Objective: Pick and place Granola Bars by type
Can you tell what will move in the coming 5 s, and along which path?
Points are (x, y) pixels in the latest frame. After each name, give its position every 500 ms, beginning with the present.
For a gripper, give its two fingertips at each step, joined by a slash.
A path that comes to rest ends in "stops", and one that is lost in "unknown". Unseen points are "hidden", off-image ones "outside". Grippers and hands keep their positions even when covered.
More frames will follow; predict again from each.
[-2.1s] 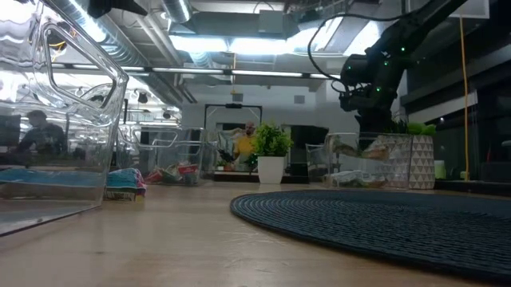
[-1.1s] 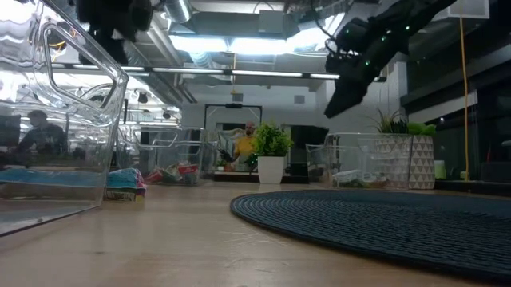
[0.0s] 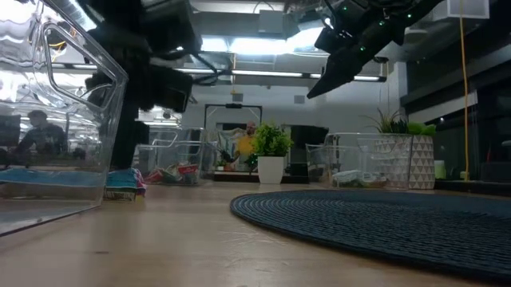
blue wrapped granola bar: (70, 183) (72, 176) (80, 139) (176, 56) (175, 147) (164, 168) stops
robot's left gripper: (125, 170)/(122, 155) (125, 198)/(125, 190) (150, 132)/(150, 131) (202, 45)/(202, 45) (186, 85)/(189, 81) (173, 41)/(174, 24) outside outside (146, 53)/(137, 35) (140, 58)/(127, 46) (140, 73)/(131, 63)
robot's right gripper: (308, 96)/(307, 97) (308, 96)/(307, 97) (308, 96)/(306, 97) (296, 74)/(293, 76) outside outside outside outside outside outside outside

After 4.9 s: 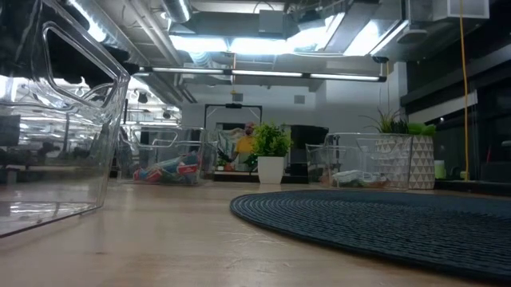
robot's right gripper: outside outside outside outside (438, 55)/(438, 55) (420, 62)/(420, 62) (417, 66)/(414, 67) stops

